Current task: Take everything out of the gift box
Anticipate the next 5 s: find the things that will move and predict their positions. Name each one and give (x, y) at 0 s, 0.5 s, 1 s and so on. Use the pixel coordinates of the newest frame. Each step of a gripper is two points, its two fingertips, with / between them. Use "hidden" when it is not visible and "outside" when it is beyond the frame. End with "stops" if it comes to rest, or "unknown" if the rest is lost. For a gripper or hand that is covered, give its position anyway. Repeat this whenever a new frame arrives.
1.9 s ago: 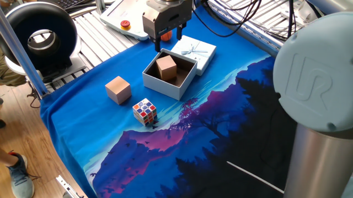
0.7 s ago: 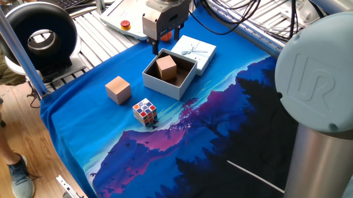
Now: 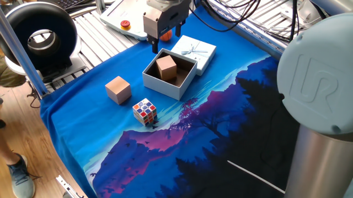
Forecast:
gripper: (161, 49)/(175, 39) (159, 45)/(174, 36) (165, 42)/(170, 39) (166, 41)/(171, 38) (163, 44)/(173, 39) (159, 50)/(175, 42) (160, 55)/(176, 48) (158, 60)/(175, 54) (159, 66)/(175, 60) (159, 70)/(180, 62) (161, 71)/(182, 63)

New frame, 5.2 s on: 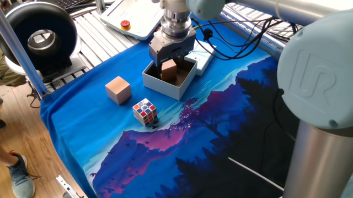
wooden cube: (168, 69) (168, 69) (167, 68) (168, 68) (168, 68) (168, 67) (163, 58) (153, 60) (157, 86) (164, 94) (173, 105)
gripper: (161, 72)/(182, 63) (160, 70)/(181, 62) (161, 67)/(177, 61) (160, 66)/(176, 61) (162, 66)/(173, 62) (167, 63)/(169, 62) (164, 55)/(166, 54) (154, 55)/(156, 55) (155, 76)/(157, 76) (164, 94)/(166, 93) (171, 101)/(173, 100)

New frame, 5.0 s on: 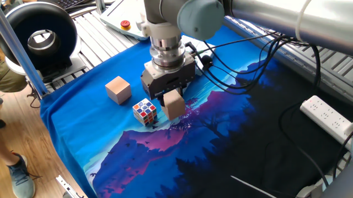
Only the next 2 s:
wooden cube: (173, 105) (170, 106) (167, 109) stops
gripper: (172, 101)/(174, 100) (168, 102)/(170, 101) (156, 105)/(173, 97) (158, 101)/(175, 92) (158, 66)/(169, 61)

